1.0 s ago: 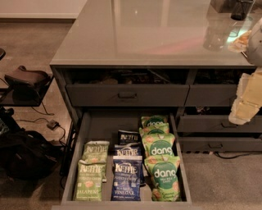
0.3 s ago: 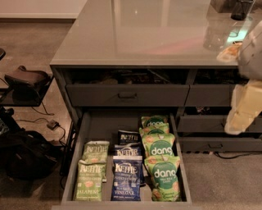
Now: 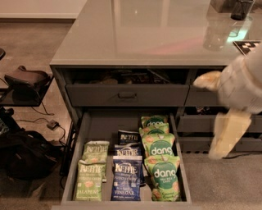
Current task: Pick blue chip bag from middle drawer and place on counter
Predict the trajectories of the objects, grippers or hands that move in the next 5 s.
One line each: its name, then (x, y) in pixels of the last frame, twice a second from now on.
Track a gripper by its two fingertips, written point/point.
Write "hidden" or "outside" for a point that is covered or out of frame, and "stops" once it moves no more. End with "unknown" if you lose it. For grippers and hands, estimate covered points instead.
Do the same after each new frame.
robot gripper with tan fingers: (194, 84)/(214, 157) (154, 120)/(175, 187) (120, 154)/(137, 208) (103, 177)/(115, 208) (98, 173)/(103, 208) (99, 165)/(100, 208) (106, 156)/(105, 201) (113, 147)/(110, 194) (124, 143)/(119, 188) (125, 144)/(121, 185) (125, 145)/(121, 184)

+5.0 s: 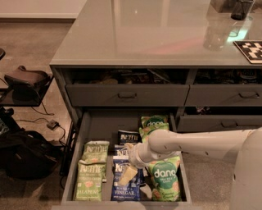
blue Kettle chip bag: (126, 178) (126, 178) (126, 178) (126, 179) (126, 180) (125, 181) (124, 182) (124, 181) (123, 174) (126, 145) (129, 116)
blue Kettle chip bag: (129, 165) (129, 165) (129, 165) (129, 166) (129, 167) (128, 168) (127, 170) (125, 170) stops
robot gripper with tan fingers: (125, 145)/(121, 184) (125, 152)/(121, 192) (126, 158)/(120, 198) (126, 161)/(119, 199) (126, 162)/(118, 198) (124, 165)/(119, 194) (123, 167)/(118, 191) (122, 167)/(118, 188) (120, 160)/(116, 182) (124, 129)/(118, 151) (128, 98)/(120, 119)

